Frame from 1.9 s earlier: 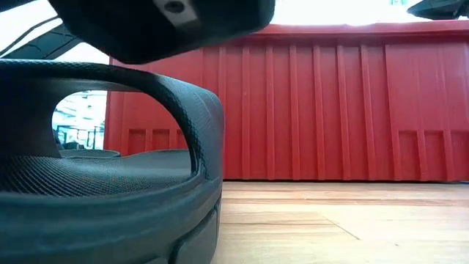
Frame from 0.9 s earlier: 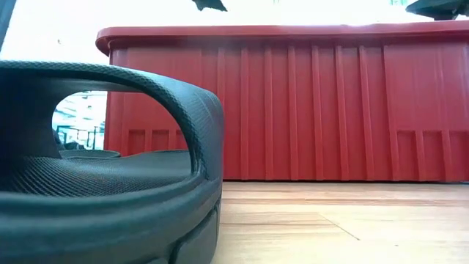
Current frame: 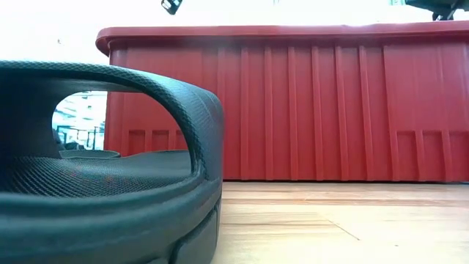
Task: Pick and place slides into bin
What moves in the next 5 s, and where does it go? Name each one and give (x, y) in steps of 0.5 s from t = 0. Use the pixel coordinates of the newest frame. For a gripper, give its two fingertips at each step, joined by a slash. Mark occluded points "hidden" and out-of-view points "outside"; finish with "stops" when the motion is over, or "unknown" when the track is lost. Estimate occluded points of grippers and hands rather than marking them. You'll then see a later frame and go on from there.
right gripper: (405, 4)/(407, 1) (396, 9)/(399, 5) (392, 14)/(395, 10) (392, 7)/(395, 4) (393, 2)/(396, 0) (394, 1)/(396, 0) outside outside outside outside outside

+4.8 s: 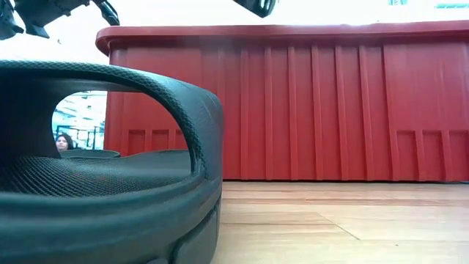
black slide sandal: (104, 166) (104, 166) (104, 166) (104, 169) (173, 37) (252, 7) (333, 2) (346, 26) hidden hidden hidden
right gripper: outside (172, 76)/(172, 0) (144, 131)/(133, 18) (125, 122)/(123, 66) outside outside outside (349, 28)/(358, 16) (337, 66)/(348, 55) outside outside

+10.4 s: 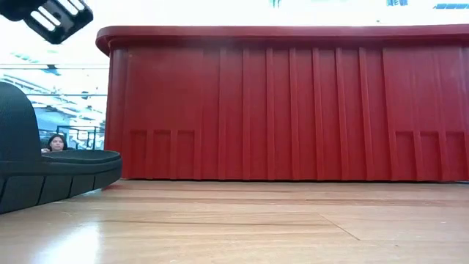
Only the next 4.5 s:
black slide sandal: (40, 158) (40, 158) (38, 93) (35, 29) hidden hidden hidden hidden (297, 18) (297, 43)
left gripper: outside (4, 117)/(0, 70) outside outside outside outside outside outside (287, 28)/(293, 15) (283, 54)/(290, 41)

